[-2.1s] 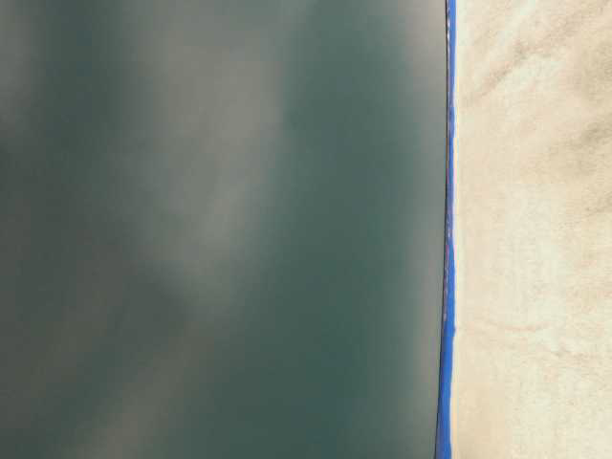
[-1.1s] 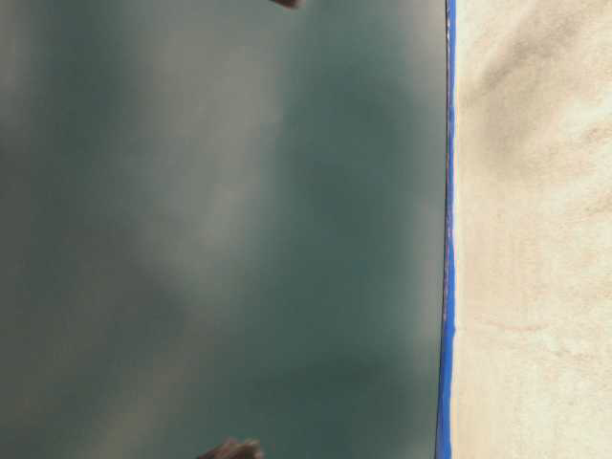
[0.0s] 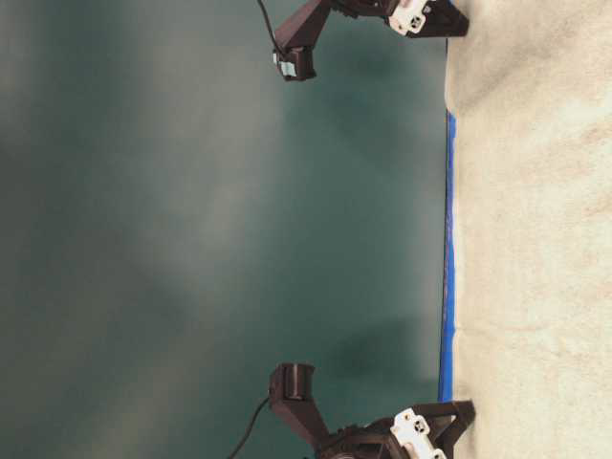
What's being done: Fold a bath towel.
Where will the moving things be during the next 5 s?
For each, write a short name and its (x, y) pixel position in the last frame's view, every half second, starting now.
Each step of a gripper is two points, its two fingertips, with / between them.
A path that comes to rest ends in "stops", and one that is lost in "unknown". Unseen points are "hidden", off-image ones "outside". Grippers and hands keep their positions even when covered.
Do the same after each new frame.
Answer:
pale green bath towel: (534, 230) (522, 230) (510, 230) (514, 228) (584, 220) (597, 157) (610, 93) stops
left gripper: (473, 409)/(471, 405) (453, 427)/(450, 425) (433, 445)/(429, 444) (417, 457)/(411, 457) outside outside outside outside outside outside outside

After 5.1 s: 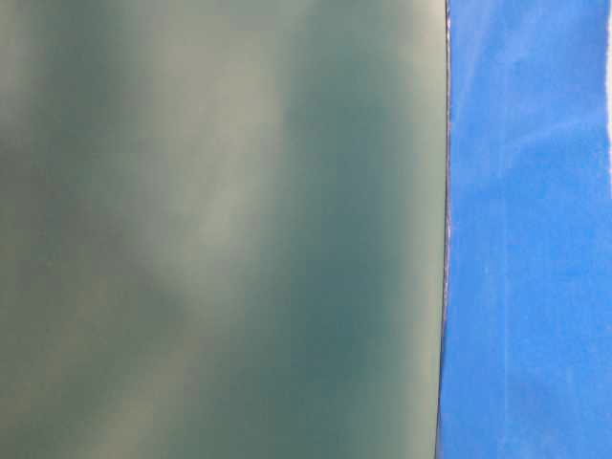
pale green bath towel: (610, 91) (538, 140) (466, 188) (400, 228) (364, 228) (328, 229) (381, 222) (497, 202) (531, 185) (538, 177) (538, 176)
right gripper: outside outside outside outside outside outside outside (340, 73)/(336, 69) (396, 128)/(392, 124) (387, 74)/(382, 69) outside

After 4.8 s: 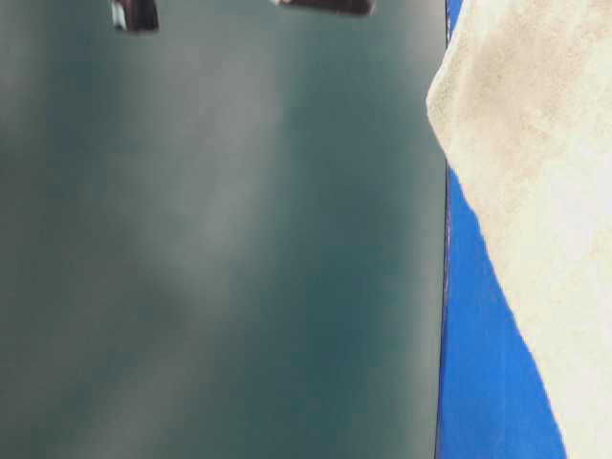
pale green bath towel: (538, 176) (538, 176) (538, 176) (536, 175) (530, 174) (529, 192) (553, 235) (561, 253) (552, 248) stops
right gripper: (373, 10)/(369, 4) outside (490, 7)/(483, 4) (490, 9)/(484, 7) (463, 32)/(459, 30) (463, 128)/(459, 121) (566, 237)/(564, 229) (610, 302)/(607, 286) (584, 277)/(562, 267) (454, 151)/(437, 134) (436, 154)/(422, 133)

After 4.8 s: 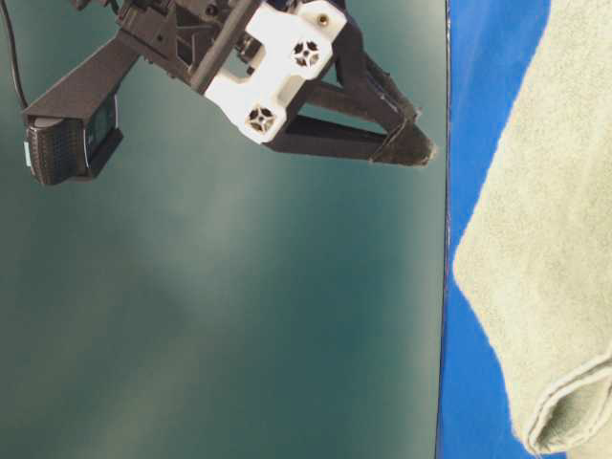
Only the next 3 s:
pale green bath towel: (549, 248) (549, 248) (549, 248) (548, 249) (545, 254) (534, 253) (528, 245)
left gripper: outside outside outside outside (445, 453)/(430, 440) (465, 298)/(440, 282) (478, 173)/(435, 141)
right gripper: (433, 156)/(420, 134) (440, 150)/(426, 130) (472, 122)/(450, 106) (481, 97)/(457, 85) outside outside outside

